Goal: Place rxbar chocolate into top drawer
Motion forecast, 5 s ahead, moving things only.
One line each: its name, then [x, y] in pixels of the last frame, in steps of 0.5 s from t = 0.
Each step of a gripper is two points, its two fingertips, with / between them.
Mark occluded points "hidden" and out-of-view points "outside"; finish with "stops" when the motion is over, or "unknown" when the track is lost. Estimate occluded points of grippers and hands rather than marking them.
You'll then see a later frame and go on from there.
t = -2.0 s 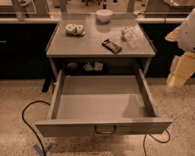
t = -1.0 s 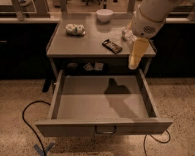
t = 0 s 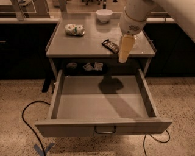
robot gripper with yellow fingers: [122, 62]/[121, 55] [116, 55]/[115, 49] [112, 55]/[111, 49] [113, 57]/[112, 50] [113, 59]/[113, 52] [113, 61]/[113, 53] [112, 59]/[112, 52] [111, 57]/[111, 50] [111, 56]/[111, 48] [110, 54]/[111, 47] [109, 49]/[109, 45]

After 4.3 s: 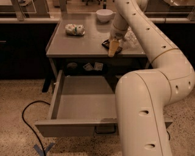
dark chocolate rxbar: [112, 47] [111, 47] [107, 44] [101, 40] [96, 35] [95, 48] [98, 56] [100, 60] [98, 70] [91, 87] [87, 98]
robot gripper with yellow fingers: [111, 56]/[111, 48] [109, 51]/[110, 46] [105, 45]/[105, 42] [100, 40]/[99, 37] [94, 34]/[94, 32] [95, 46]/[94, 44] [99, 54]/[98, 52] [101, 59]/[100, 57] [98, 69]/[97, 67] [92, 87]/[90, 84] [87, 97]/[87, 95]

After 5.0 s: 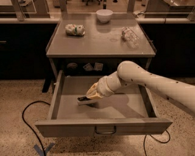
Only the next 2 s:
dark chocolate rxbar: [87, 98] [88, 101] [88, 101] stops
robot gripper with yellow fingers: [87, 97]/[87, 95] [87, 100]/[87, 98] [88, 102]/[87, 99] [88, 103]/[88, 100] [89, 105]/[88, 101]

